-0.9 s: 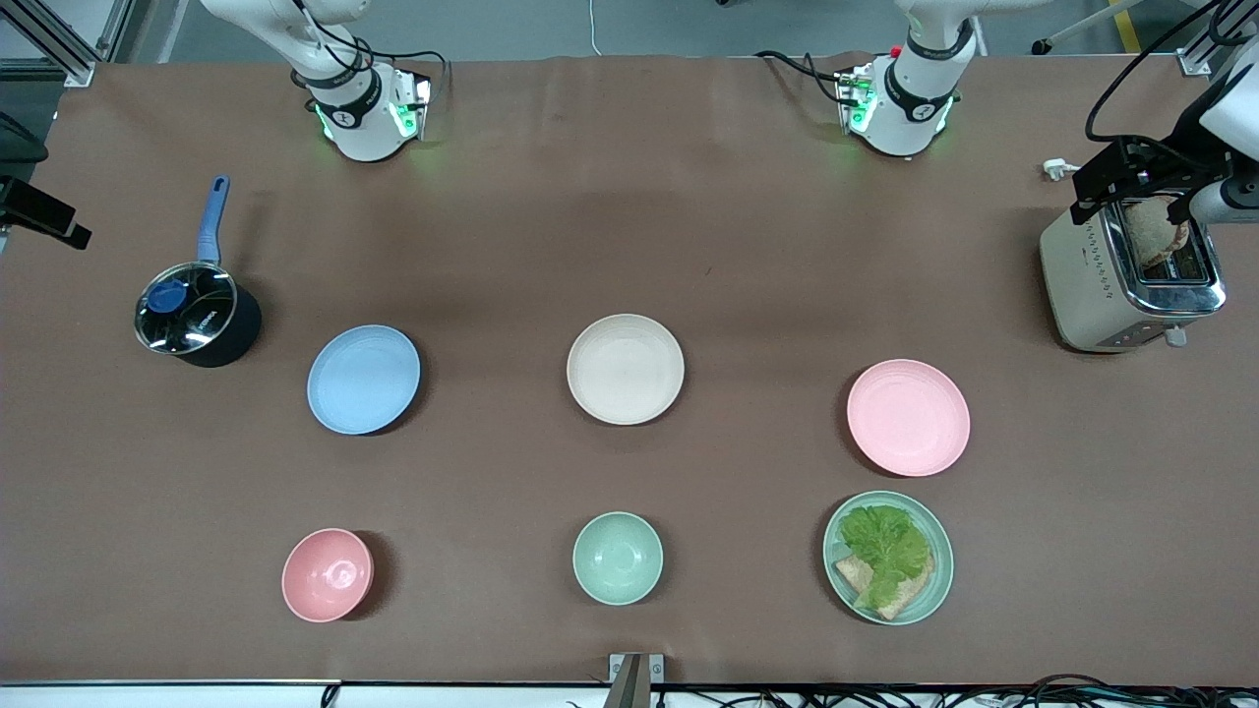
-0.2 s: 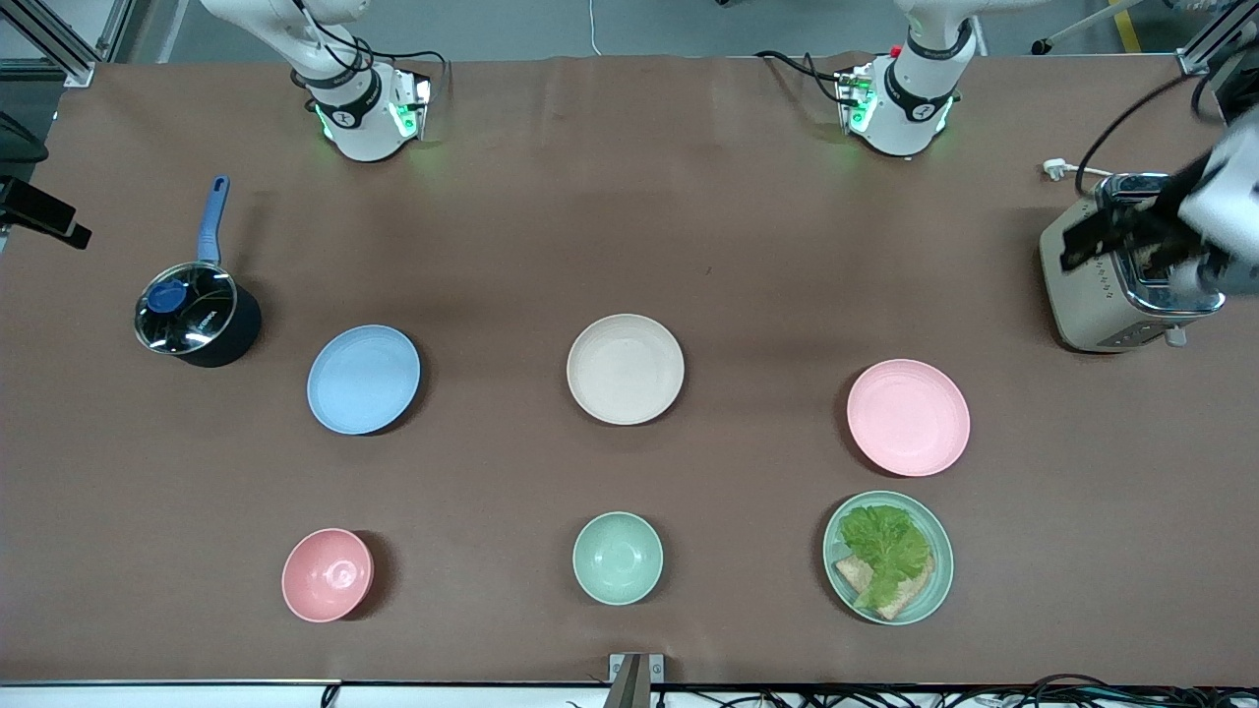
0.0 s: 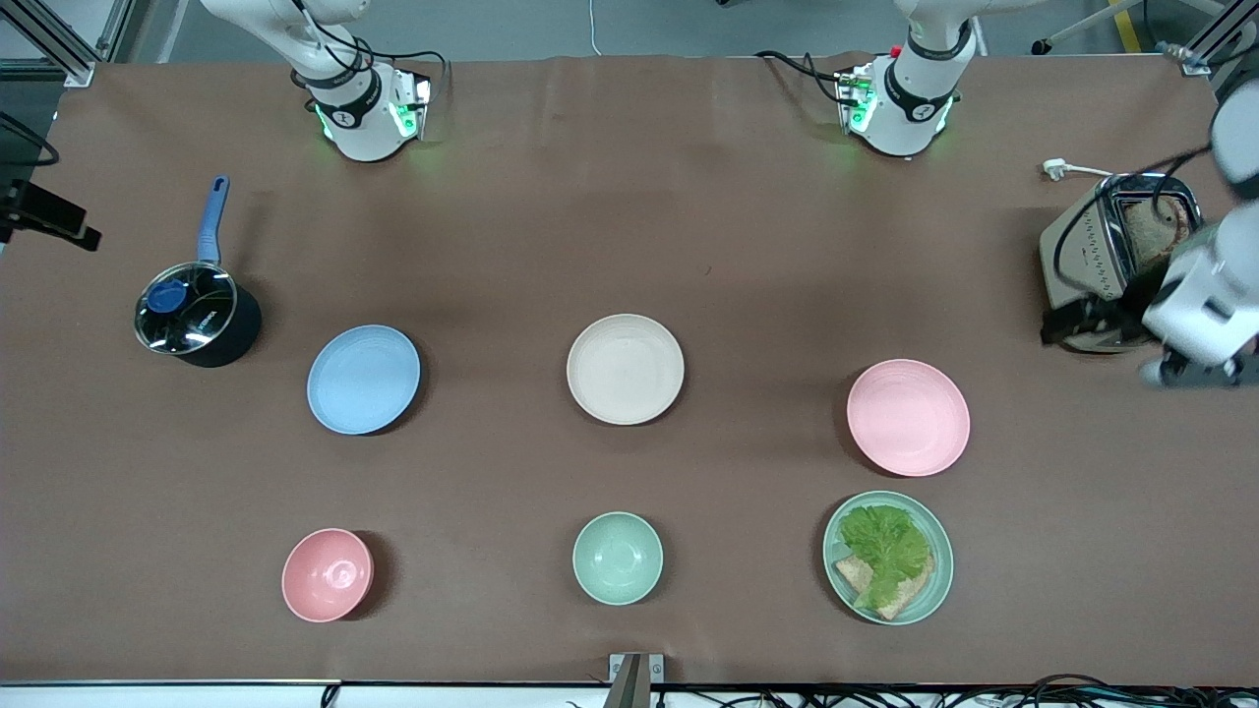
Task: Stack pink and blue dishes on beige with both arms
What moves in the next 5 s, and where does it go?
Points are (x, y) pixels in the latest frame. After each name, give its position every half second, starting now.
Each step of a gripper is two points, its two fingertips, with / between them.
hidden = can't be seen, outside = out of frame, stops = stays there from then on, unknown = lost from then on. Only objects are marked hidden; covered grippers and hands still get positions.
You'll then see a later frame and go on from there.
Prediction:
blue plate: (364, 380) (364, 380) (364, 380) (364, 380) (364, 380) (364, 380) (367, 384) (336, 378) (299, 368) (331, 361) (400, 366)
pink plate: (909, 417) (909, 417) (909, 417) (909, 417) (909, 417) (909, 417) (909, 417) (904, 421) (874, 404) (736, 359) (652, 352)
robot's left gripper: (1047, 334)/(1119, 331) (990, 403)/(1047, 398) (953, 419)/(995, 415) (956, 417)/(987, 415) (966, 415)/(994, 414) (958, 416)/(985, 415) (958, 415)/(976, 414) (959, 417)/(961, 416) (934, 405)/(937, 405) (792, 347)/(795, 346) (696, 335)/(699, 335)
robot's right gripper: (15, 235)/(95, 243) (164, 336)/(221, 336) (244, 379)/(289, 369) (280, 400)/(317, 386) (297, 401)/(325, 390) (310, 398)/(329, 391) (323, 395)/(325, 394) (290, 397)/(292, 396) (239, 382)/(241, 381) (271, 371)/(274, 370) (342, 371)/(345, 371)

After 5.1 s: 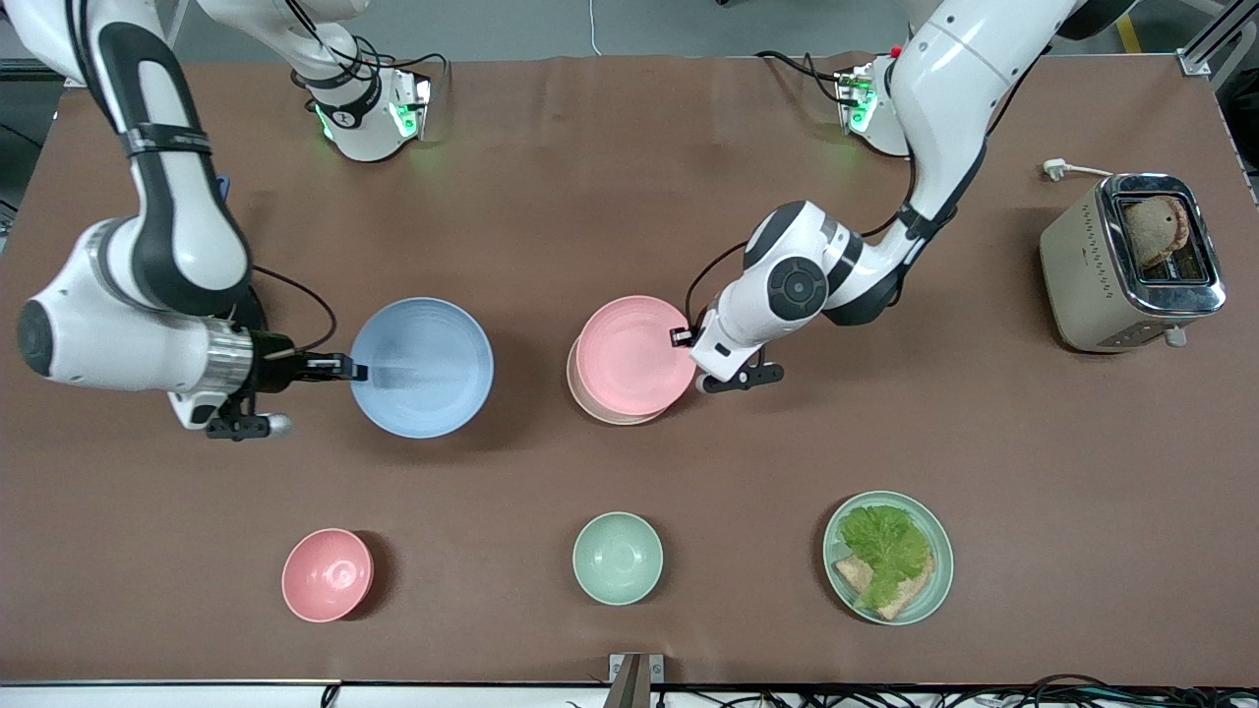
blue plate: (421, 368) (488, 368) (549, 349) (605, 350) (619, 358) (625, 364) stops
robot's left gripper: (690, 341)/(692, 341) (676, 351)/(683, 350) (695, 370)/(738, 362) (860, 392)/(924, 373) (1010, 370)/(1093, 356) (1079, 322)/(1174, 314) (1102, 269)/(1197, 269) (1069, 230)/(1161, 231) (1080, 232)/(1172, 232) (1069, 233)/(1156, 231) (1064, 234)/(1149, 229)
robot's right gripper: (361, 373)/(364, 373) (430, 370)/(433, 370) (490, 354)/(493, 354) (550, 350)/(553, 349) (565, 358)/(568, 357) (565, 363)/(575, 362) (539, 373)/(584, 370) (444, 373)/(494, 370) (290, 355)/(355, 354) (76, 324)/(154, 340) (34, 232)/(106, 247)

